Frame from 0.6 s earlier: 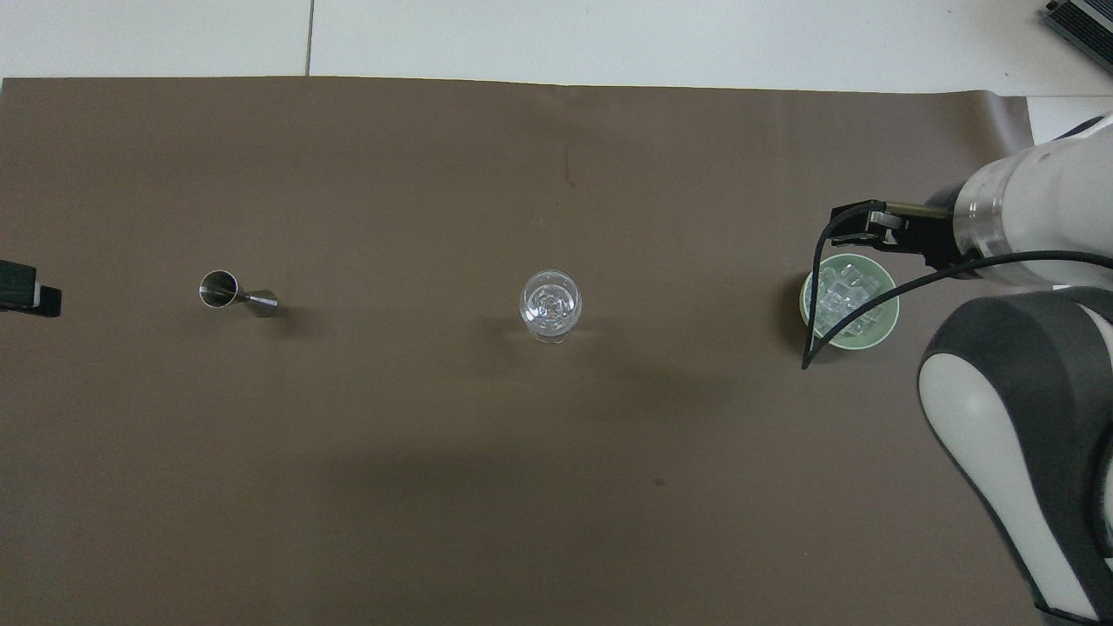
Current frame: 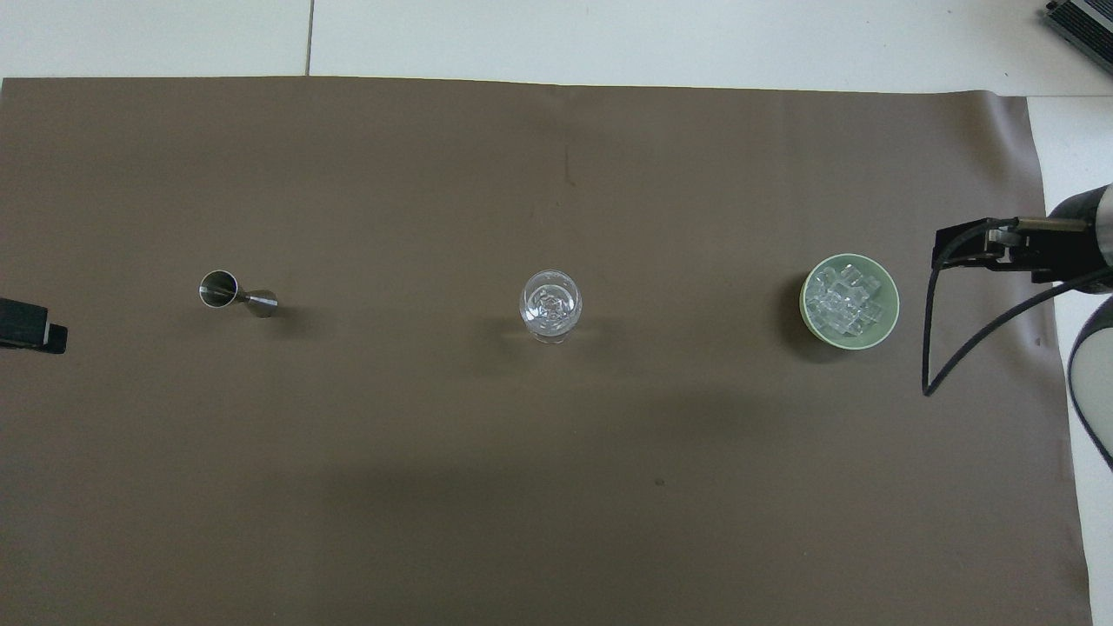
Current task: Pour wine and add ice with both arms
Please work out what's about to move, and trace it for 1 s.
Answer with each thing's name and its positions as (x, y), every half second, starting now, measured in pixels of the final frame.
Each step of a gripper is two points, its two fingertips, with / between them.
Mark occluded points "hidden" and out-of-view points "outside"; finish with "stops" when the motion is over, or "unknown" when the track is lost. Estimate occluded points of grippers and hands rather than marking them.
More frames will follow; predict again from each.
robot's right gripper: (1037, 271)/(943, 260) (1079, 297)/(984, 286) (1092, 316)/(994, 306)

